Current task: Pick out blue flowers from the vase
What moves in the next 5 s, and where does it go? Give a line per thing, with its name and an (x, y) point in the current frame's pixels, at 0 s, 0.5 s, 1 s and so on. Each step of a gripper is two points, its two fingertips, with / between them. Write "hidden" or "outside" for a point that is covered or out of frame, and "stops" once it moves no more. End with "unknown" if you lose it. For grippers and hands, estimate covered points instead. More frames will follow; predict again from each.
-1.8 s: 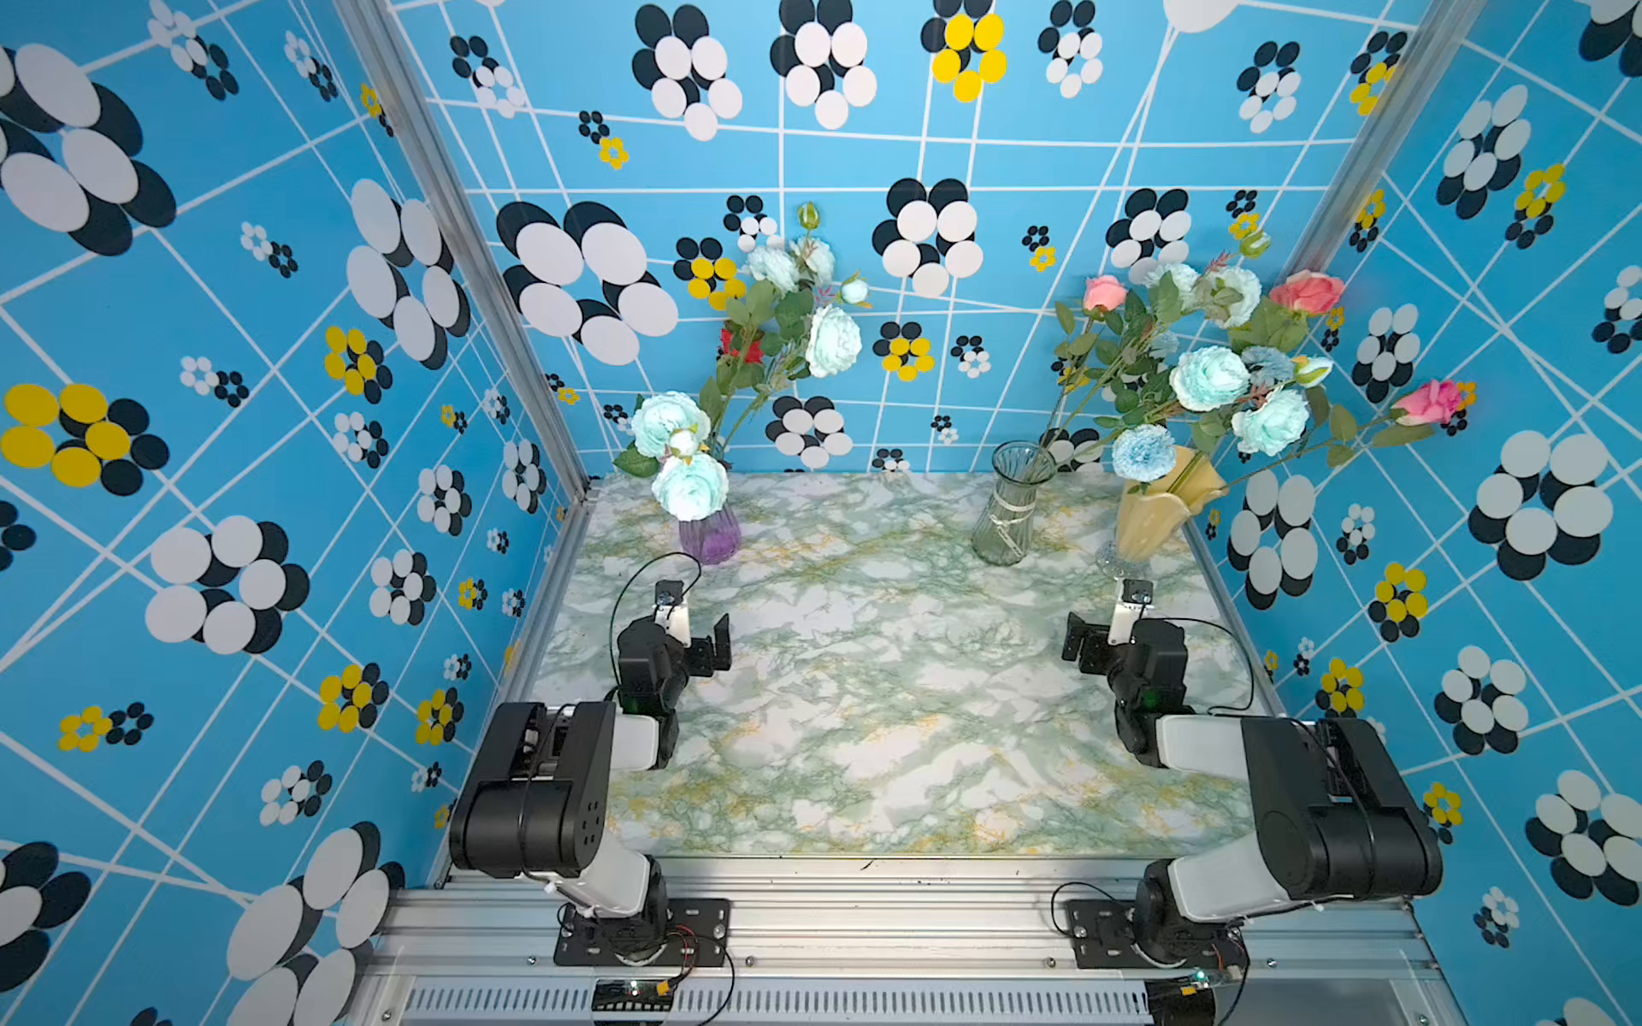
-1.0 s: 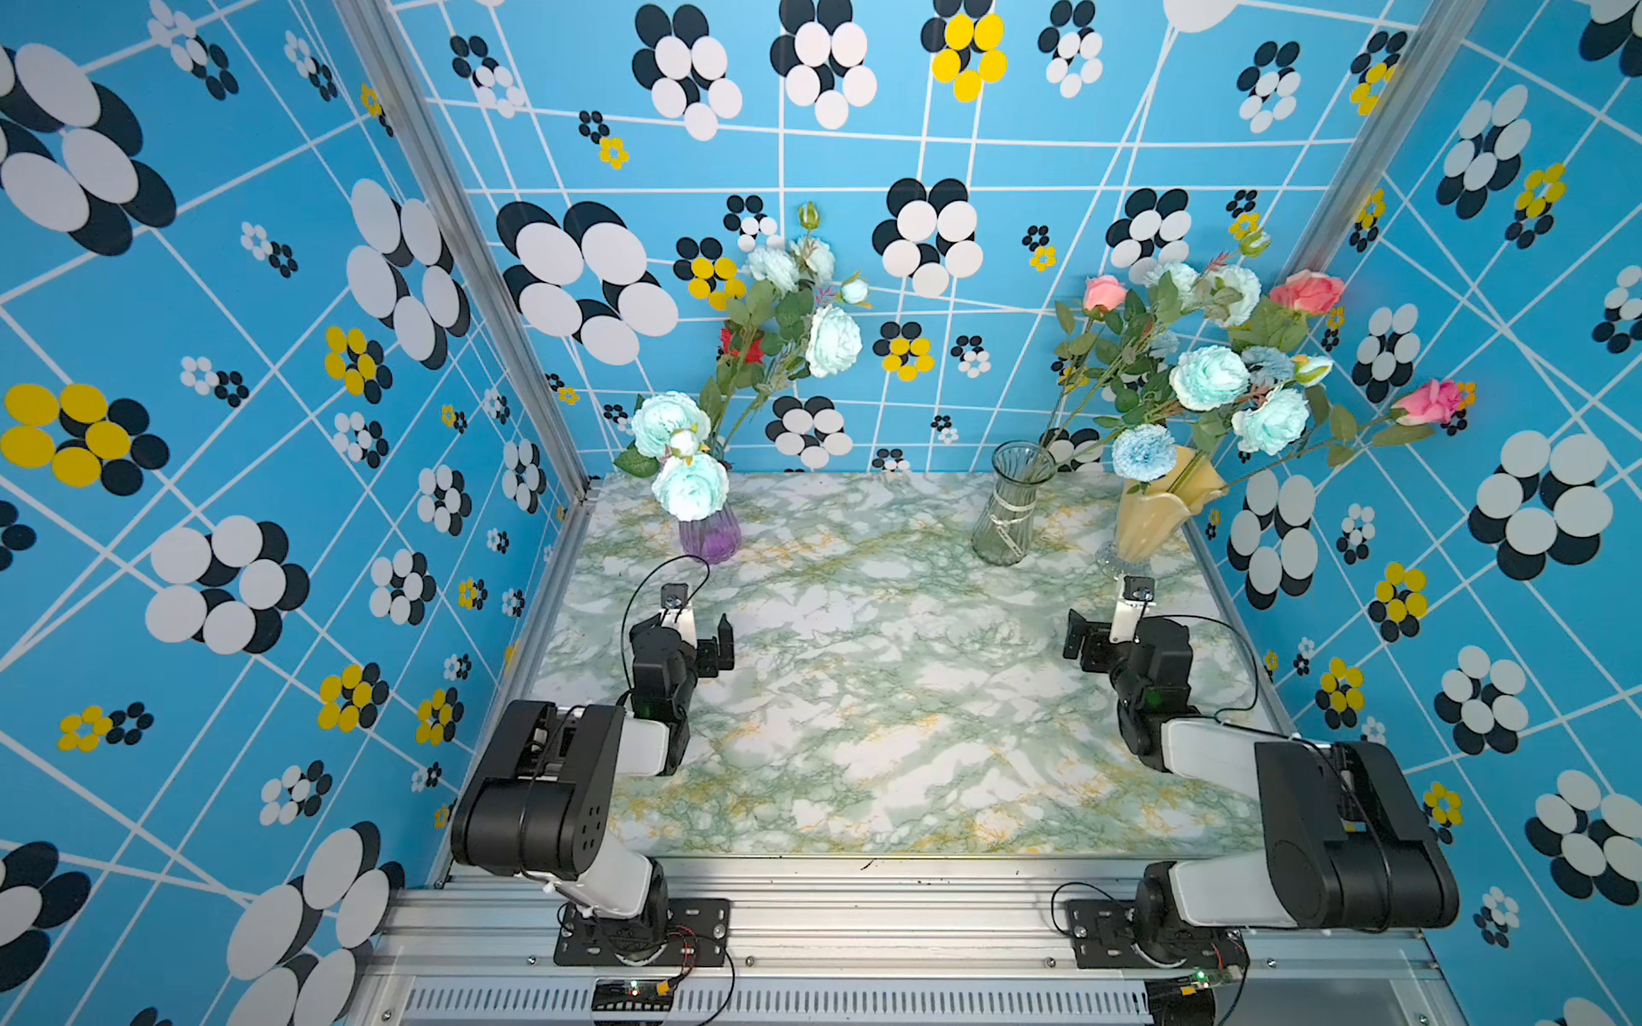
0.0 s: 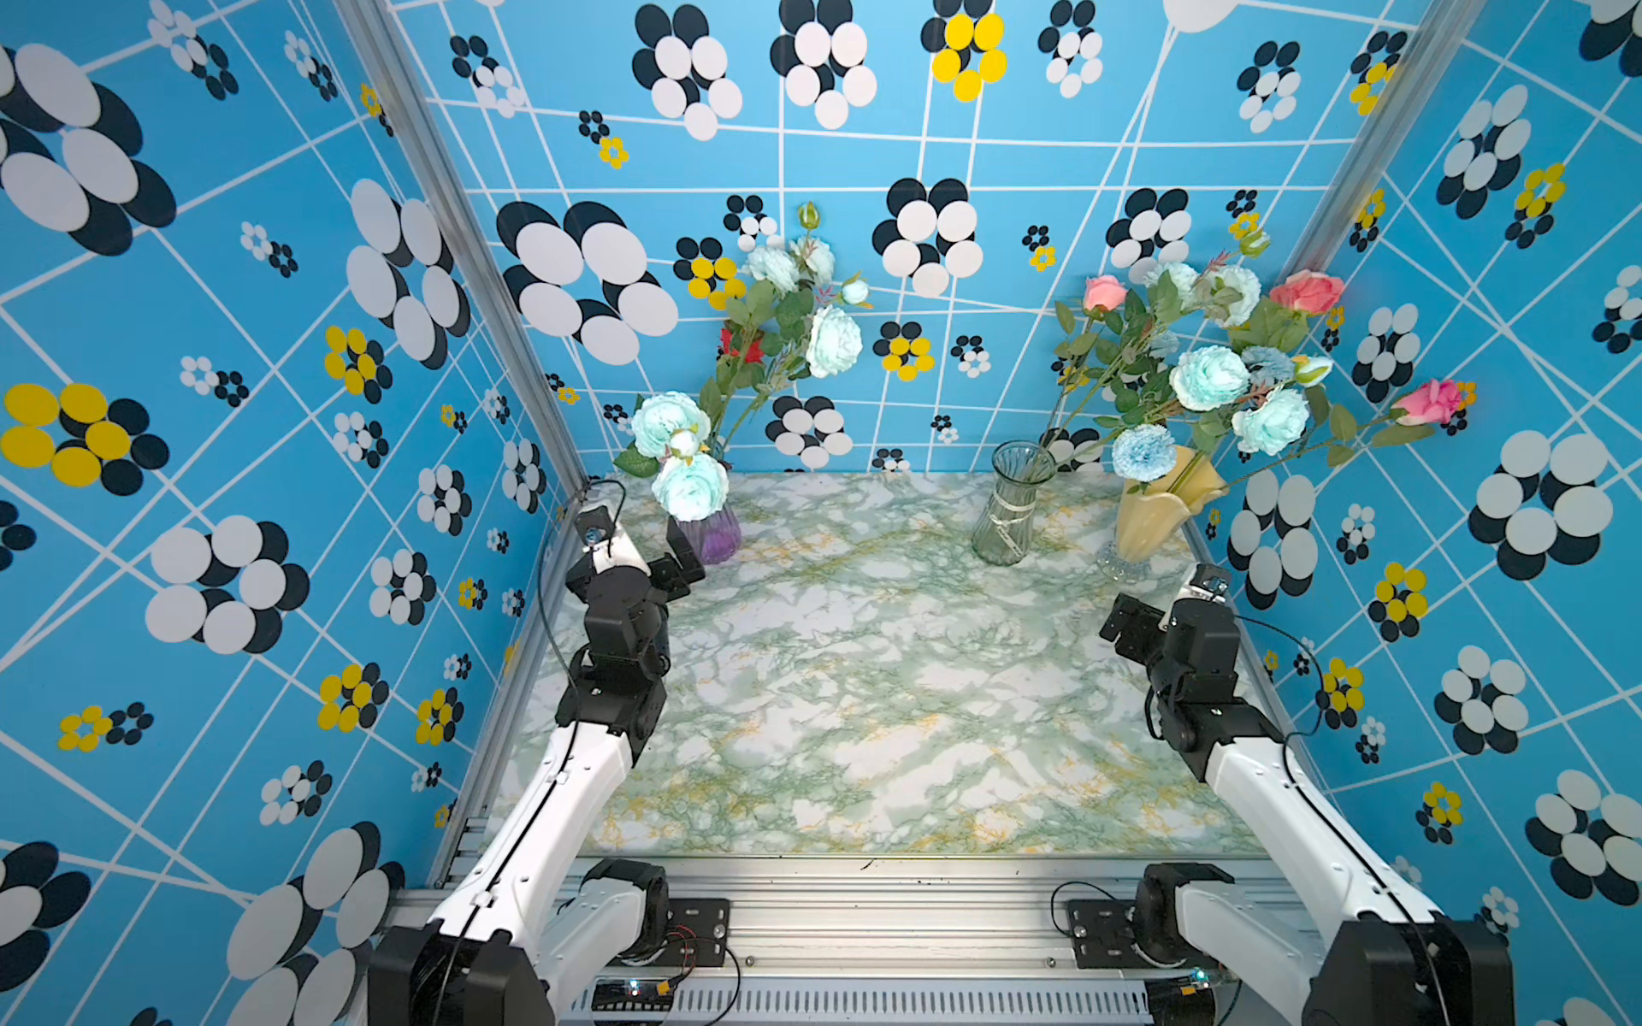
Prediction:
purple glass vase: (706, 510) (706, 510) (706, 510) (706, 510) (706, 510) (704, 503) (710, 504) (721, 514) (731, 523) (736, 525) (750, 534)
large leafy blue flower stem: (682, 464) (682, 464) (682, 464) (714, 451) (745, 440) (769, 433) (779, 482) (782, 567) (770, 641) (741, 630) (728, 637)
blue flower stem: (752, 372) (752, 372) (752, 372) (752, 372) (755, 372) (765, 375) (782, 438) (801, 540) (808, 631) (789, 615) (785, 621)
blue flower stem: (780, 385) (780, 385) (780, 385) (780, 385) (785, 385) (791, 388) (805, 439) (824, 520) (831, 595) (815, 581) (816, 586)
red rose: (726, 410) (726, 410) (726, 410) (726, 410) (731, 410) (745, 417) (762, 457) (778, 517) (793, 575) (796, 576) (812, 588)
robot's left gripper: (600, 546)/(672, 522) (578, 552)/(623, 512) (607, 475)/(644, 445) (650, 476)/(684, 458) (664, 470)/(682, 462) (673, 463)/(679, 459) (674, 473)/(679, 470) (686, 506)/(691, 503) (707, 533)/(712, 530) (711, 516)/(716, 513) (715, 530)/(720, 527)
robot's right gripper: (1120, 598)/(1183, 624) (1136, 608)/(1179, 628) (1124, 602)/(1164, 618) (1110, 601)/(1150, 616) (1106, 603)/(1145, 617) (1105, 603)/(1143, 617) stops

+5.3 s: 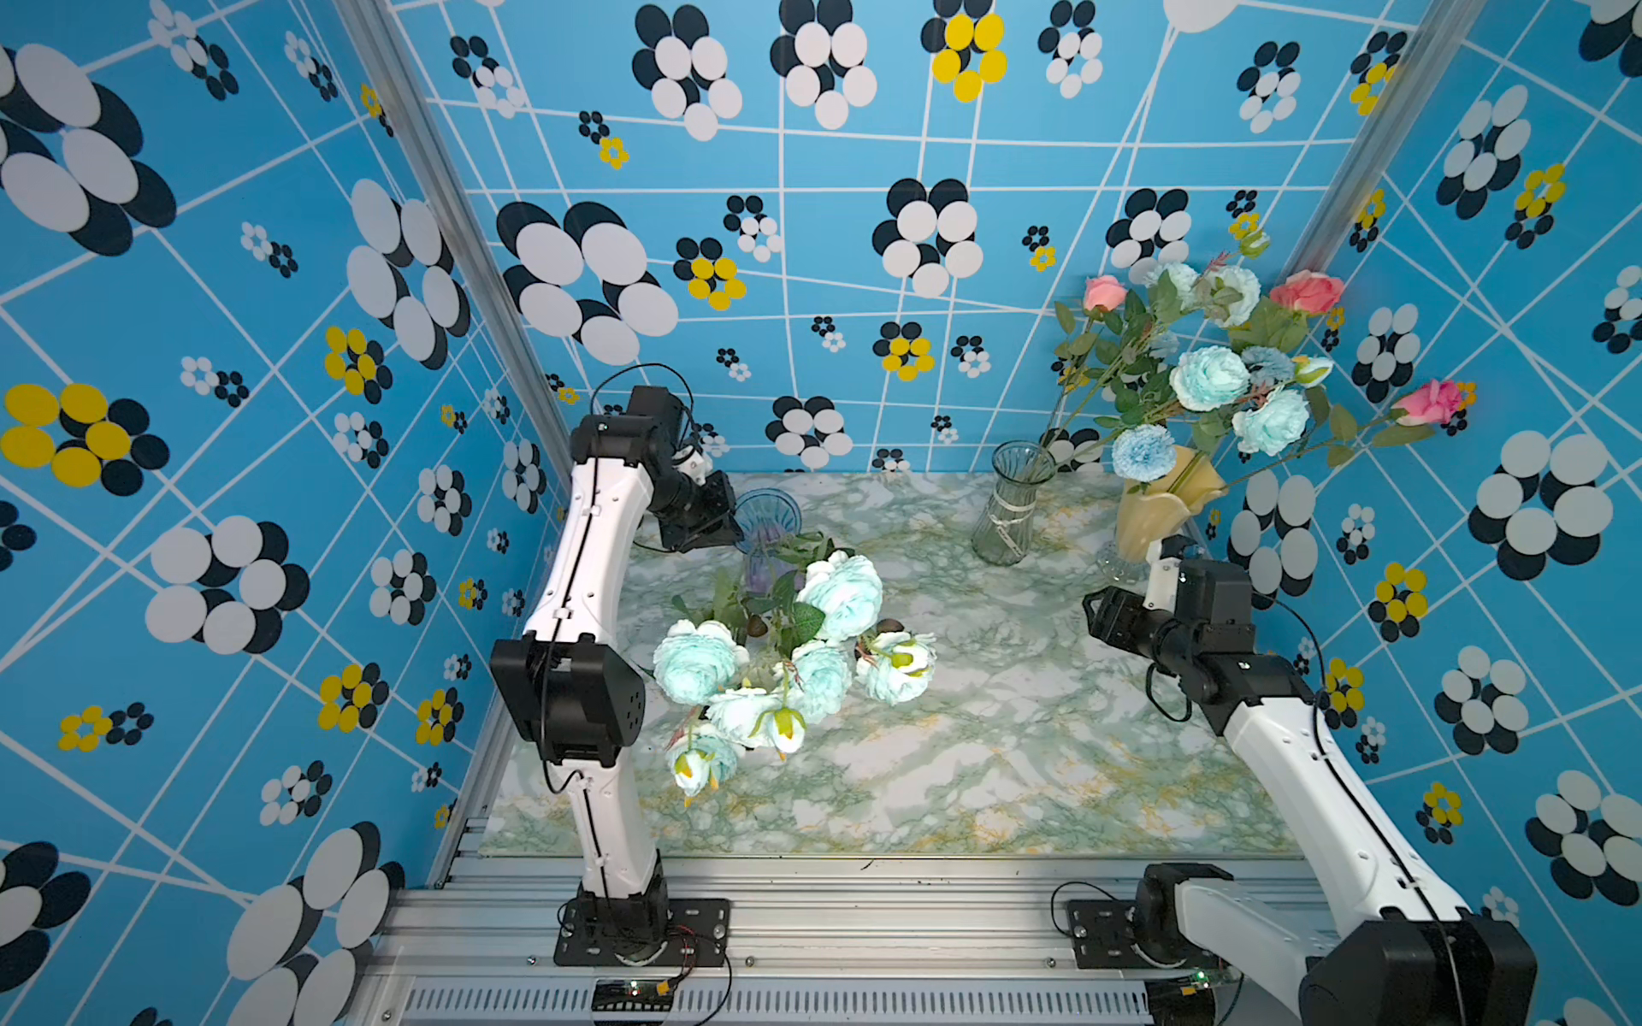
purple glass vase: (767, 546) (806, 585) (827, 604) (848, 623) (865, 634) stops
large leafy blue flower stem: (734, 657) (731, 672) (742, 681) (753, 690) (762, 690) (776, 662) (782, 654) stops
blue flower stem: (795, 644) (803, 680) (809, 691) (815, 702) (818, 703) (847, 673) (864, 660) stops
blue flower stem: (831, 608) (862, 646) (873, 663) (884, 679) (893, 685) (929, 660) (947, 643) stops
red rose: (834, 605) (867, 623) (883, 643) (900, 662) (911, 667) (942, 647) (957, 633) stops
robot's left gripper: (738, 539)/(743, 536) (775, 576)/(781, 573) (794, 598)/(800, 595) (820, 618)/(827, 616) (831, 616)/(838, 613) (826, 602)/(855, 594) (824, 562)/(855, 556) (732, 565)/(776, 557) (719, 624)/(759, 617) (746, 646)/(784, 644) (752, 637)/(791, 640)
robot's right gripper: (1086, 600)/(1124, 613) (1077, 600)/(1114, 613) (1072, 603)/(1109, 615) (1071, 603)/(1108, 615) (1069, 603)/(1107, 615) (1069, 603)/(1107, 615) (1059, 604)/(1097, 615) (1065, 598)/(1101, 603) (1019, 622)/(1061, 617) (1059, 660)/(1079, 652) (1014, 712)/(1022, 700)

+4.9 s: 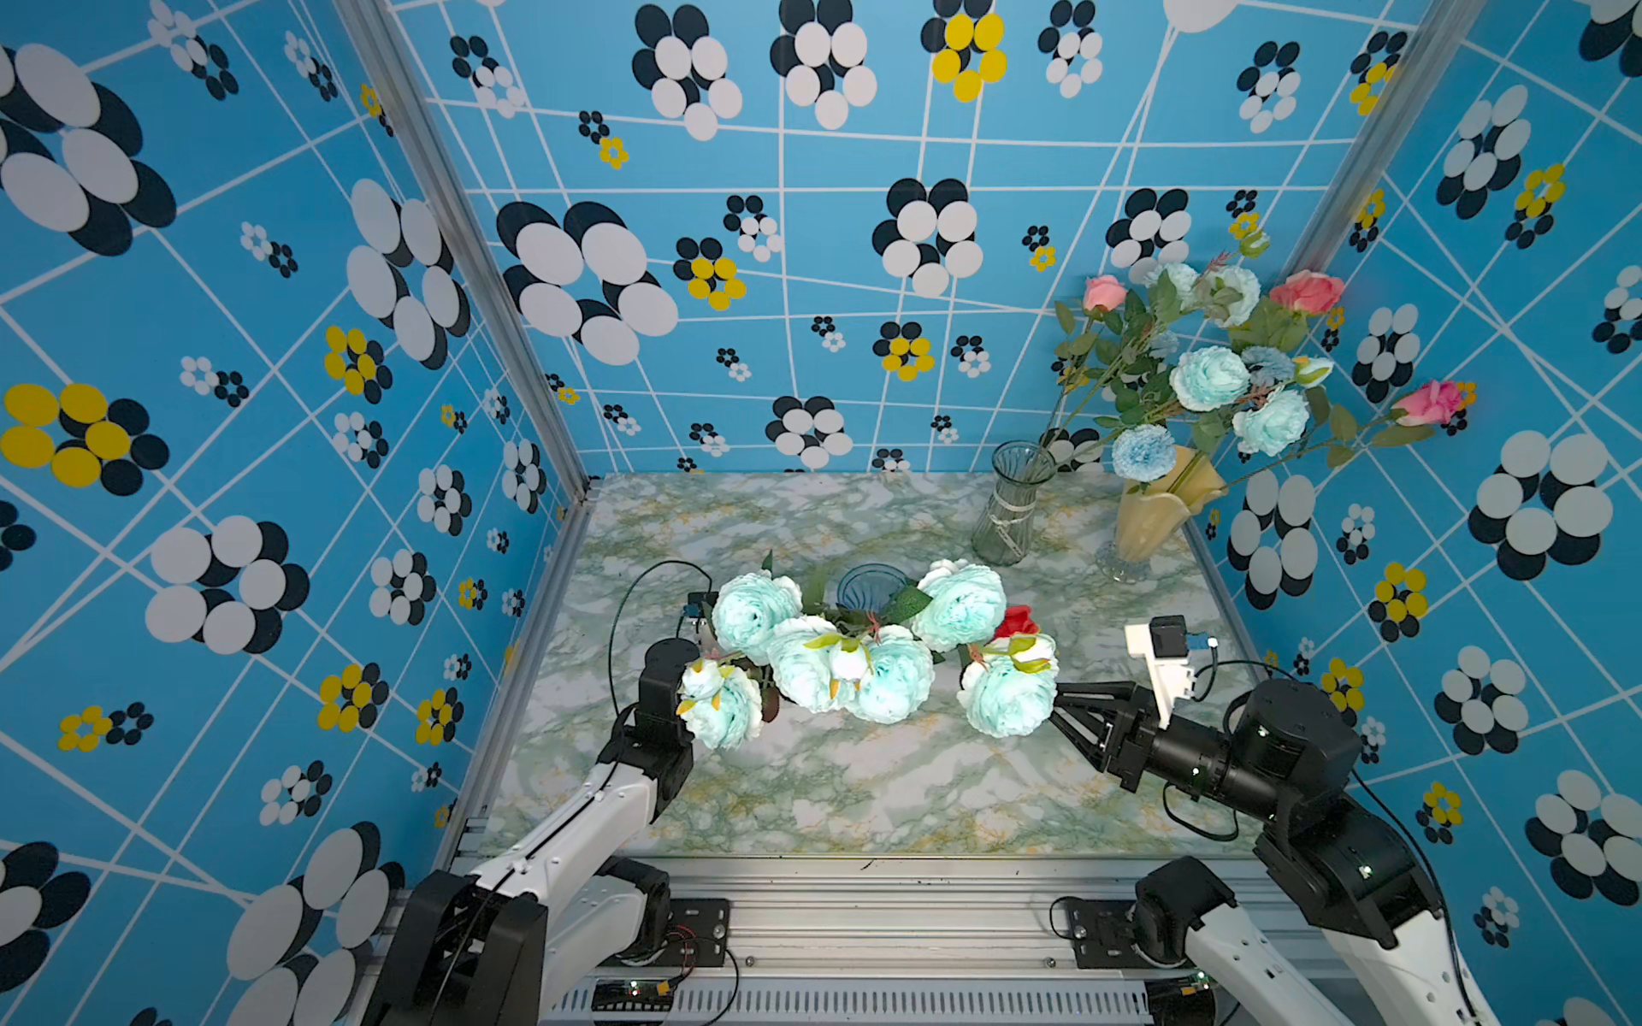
large leafy blue flower stem: (785, 649) (785, 649) (749, 618) (727, 582) (719, 576) (716, 575) (716, 575) (716, 575) (716, 548) (716, 537) (738, 521)
blue flower stem: (867, 657) (867, 657) (827, 618) (840, 527) (790, 543) (766, 553) (767, 551) (765, 550) (765, 528) (765, 511) (776, 500)
blue flower stem: (952, 636) (952, 636) (925, 627) (1005, 518) (1018, 500) (1021, 495) (1021, 495) (1021, 495) (1021, 499) (1025, 506) (1022, 513)
red rose: (960, 634) (960, 631) (960, 626) (967, 590) (942, 551) (945, 546) (960, 557) stops
robot's right gripper: (1039, 701)/(1048, 690) (882, 748)/(897, 727) (816, 668)/(841, 645) (847, 563)/(882, 546) (840, 573)/(875, 555) (834, 595)/(864, 575) (810, 651)/(839, 620) (786, 611)/(816, 580) (784, 594)/(812, 565) (790, 582)/(817, 557) (793, 568)/(808, 554)

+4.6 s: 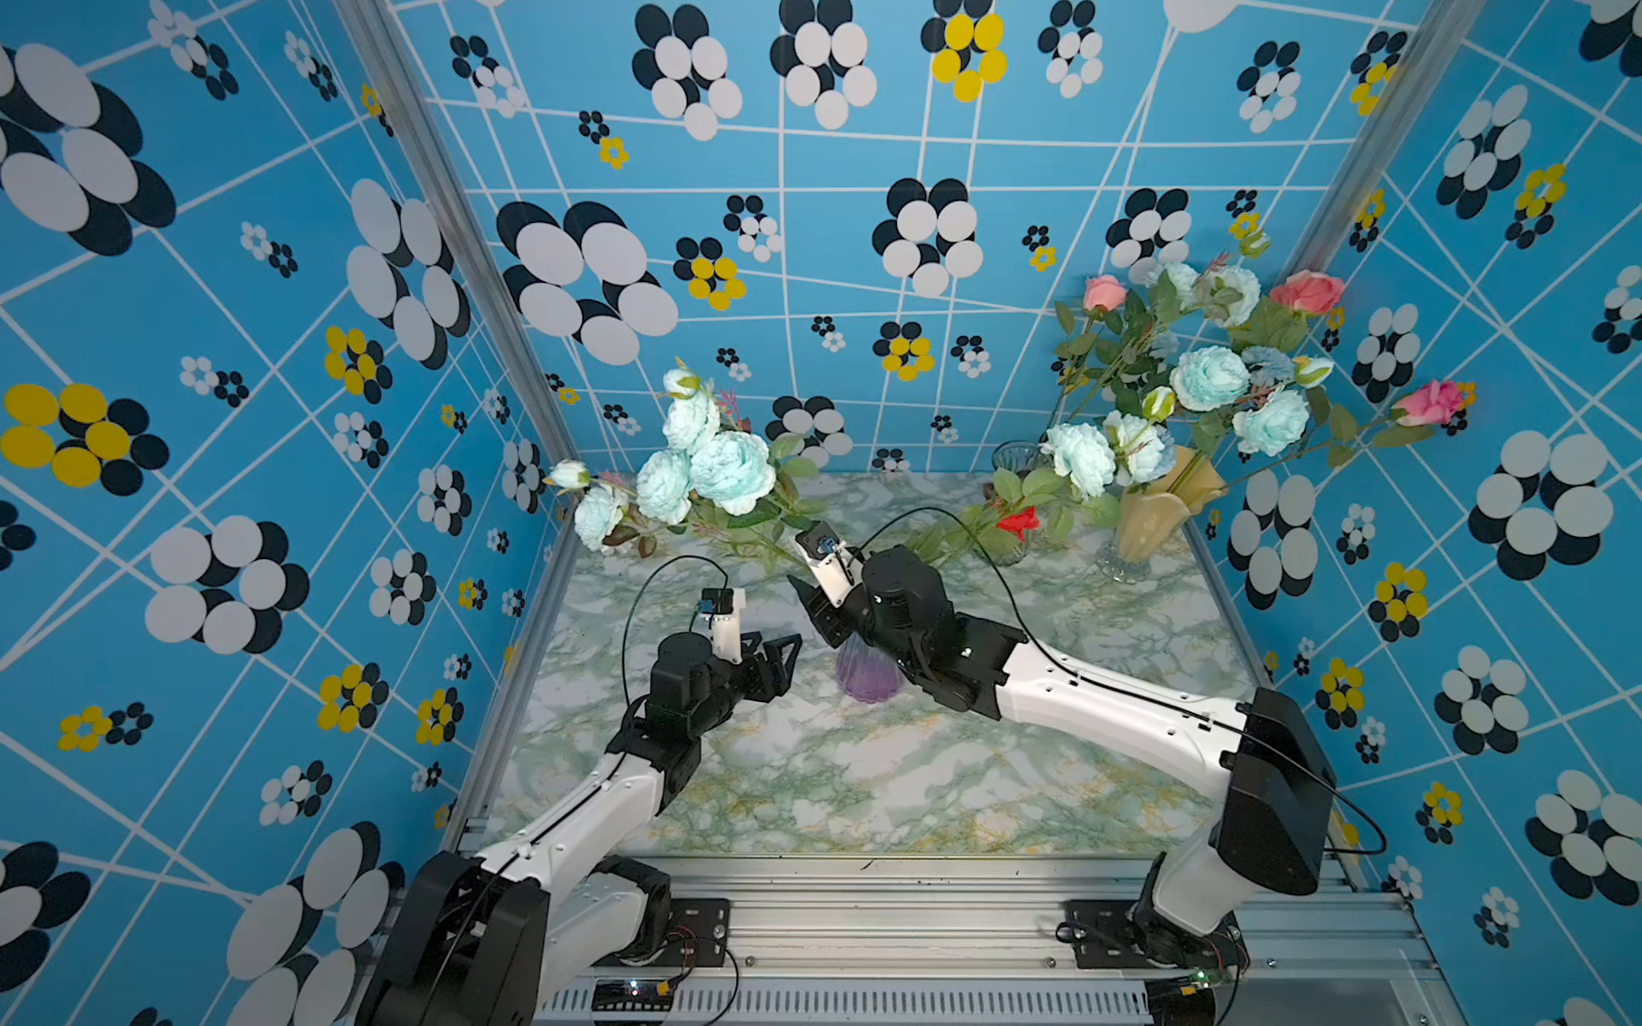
large leafy blue flower stem: (716, 536) (747, 516) (777, 495) (767, 470) (791, 409) (844, 339) (895, 282) (855, 370) (811, 433) (783, 481) (772, 504)
blue flower stem: (765, 508) (780, 498) (795, 487) (815, 474) (832, 468) (810, 477) (788, 477) stops
blue flower stem: (1026, 508) (1020, 514) (1013, 521) (1022, 534) (1024, 544) (1024, 551) (1024, 549) (1022, 543) stops
robot's left gripper: (762, 636)/(800, 640) (762, 635)/(800, 639) (763, 635)/(802, 639) (763, 635)/(802, 639) (763, 634)/(801, 638) (763, 634)/(801, 638) (762, 631)/(801, 636) (748, 622)/(788, 627) (758, 610)/(787, 622) (789, 579)/(799, 587) (796, 558)/(802, 561)
robot's right gripper: (791, 577)/(816, 553) (791, 573)/(808, 557) (802, 564)/(804, 562) (809, 548)/(812, 545) (825, 502)/(828, 500) (874, 451)/(877, 448) (890, 428)/(893, 425) (869, 479)/(871, 477) (835, 534)/(837, 532) (806, 574)/(808, 572) (797, 596)/(798, 594)

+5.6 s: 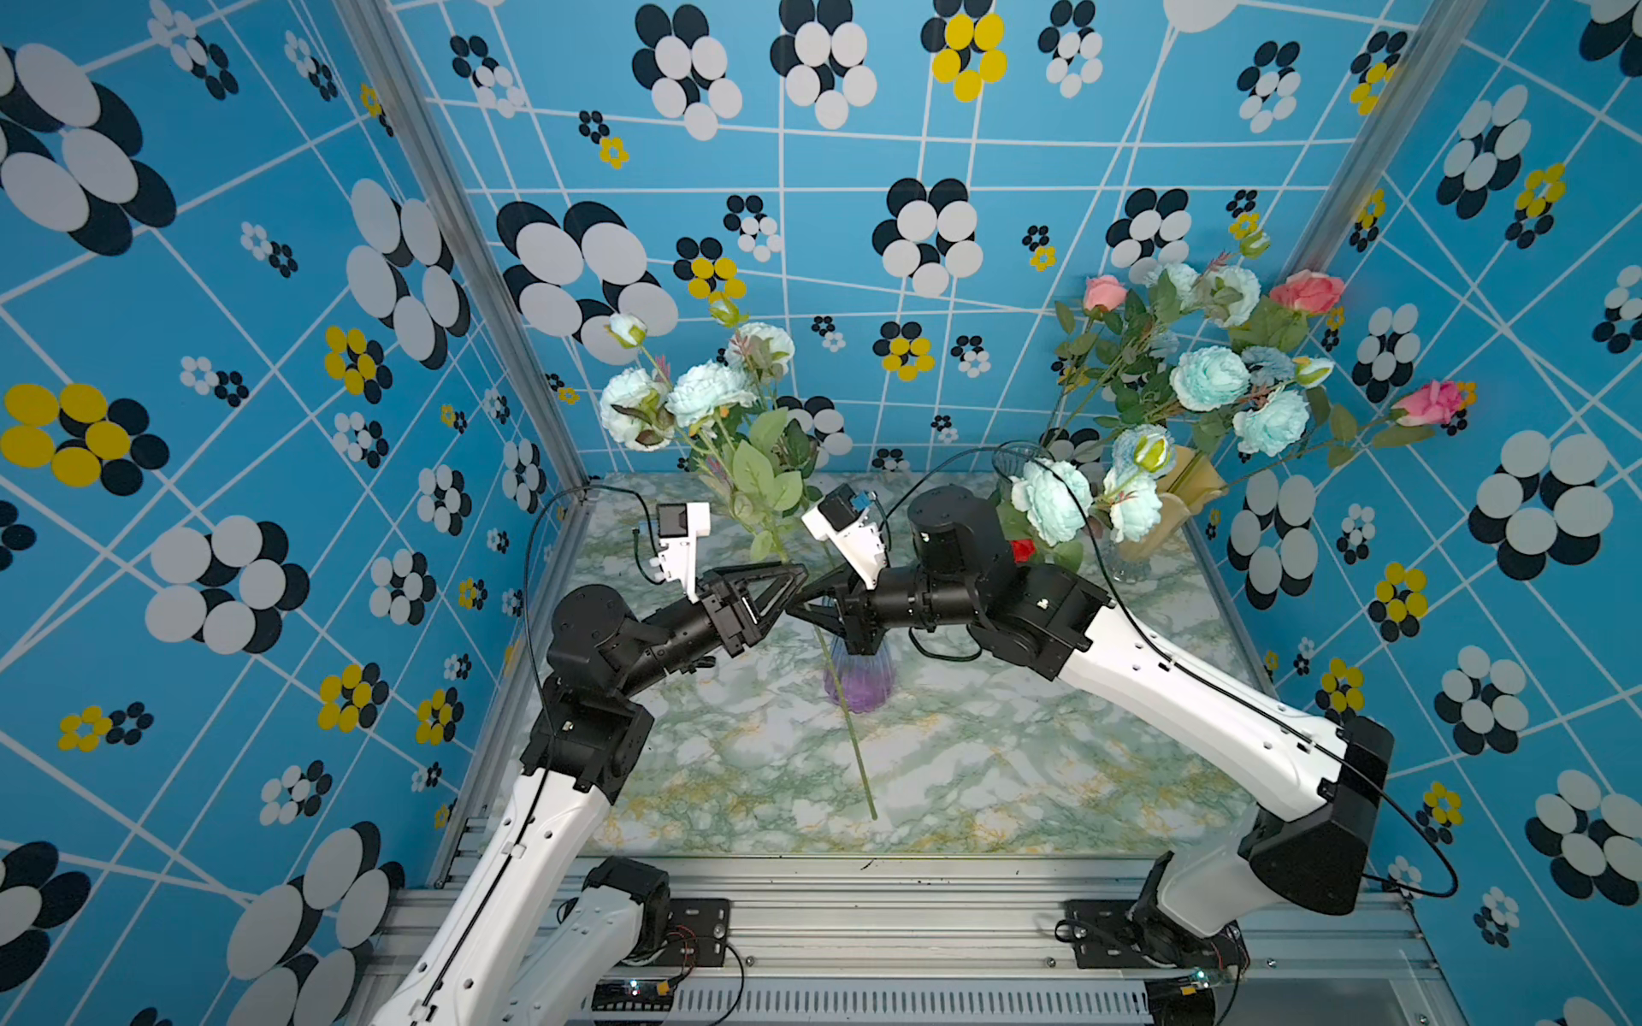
large leafy blue flower stem: (762, 510) (761, 509) (755, 512) (733, 509) (693, 488) (656, 474) (629, 472) (632, 498) (626, 533) (618, 572) (614, 592)
robot's left gripper: (793, 566)/(805, 570) (797, 566)/(803, 568) (798, 569)/(800, 570) (774, 567)/(777, 568) (742, 546)/(746, 546) (690, 541)/(695, 540) (657, 520)/(662, 519) (645, 523)/(649, 523) (638, 544)/(643, 544) (636, 588)/(640, 589) (626, 608)/(630, 609)
robot's right gripper: (787, 607)/(788, 604) (785, 607)/(786, 605) (781, 614)/(788, 605) (802, 639)/(821, 606) (866, 649)/(906, 598) (890, 655)/(934, 606) (936, 676)/(986, 626) (952, 696)/(1002, 648) stops

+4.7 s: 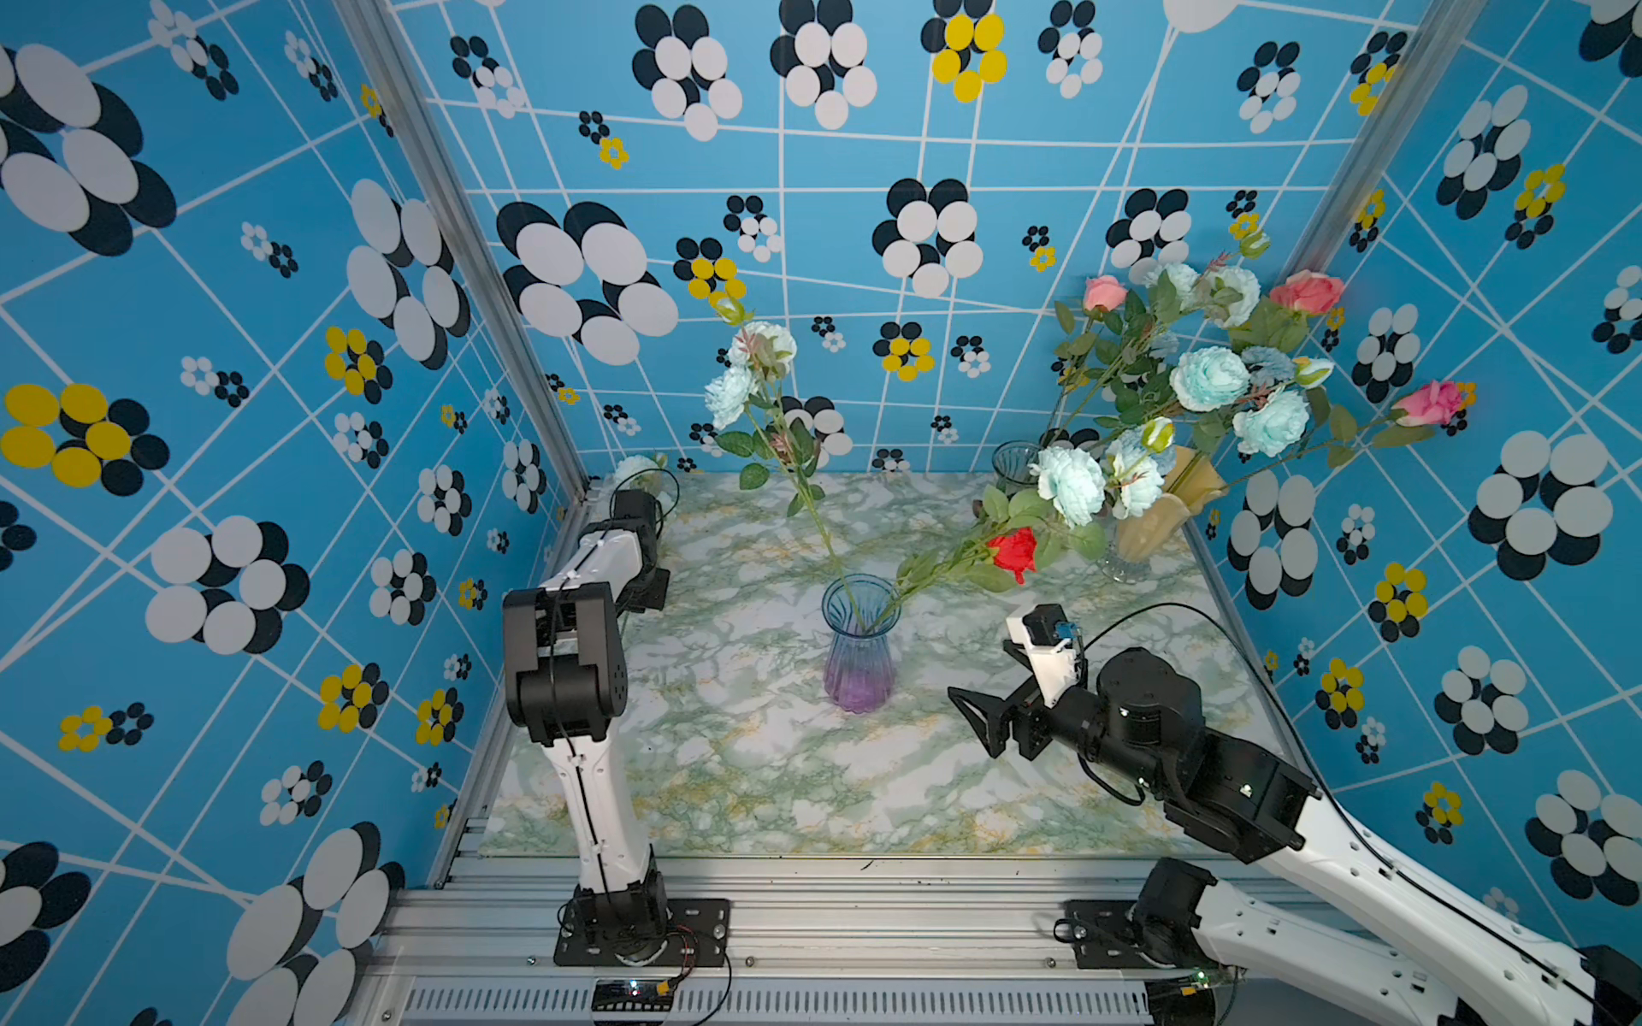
robot's left gripper: (629, 604)/(633, 605) (625, 609)/(630, 610) (617, 608)/(638, 612) (598, 568)/(637, 570) (700, 553)/(753, 557) (727, 620)/(775, 625) (744, 627)/(788, 632) (738, 620)/(782, 625) stops
robot's right gripper: (951, 690)/(1004, 646) (953, 690)/(1006, 646) (954, 690)/(1007, 646) (954, 689)/(1007, 646) (959, 684)/(1008, 645) (902, 665)/(939, 633) (849, 618)/(892, 588) (816, 579)/(862, 551) (818, 544)/(858, 524) (816, 546)/(850, 530) (820, 532)/(848, 520)

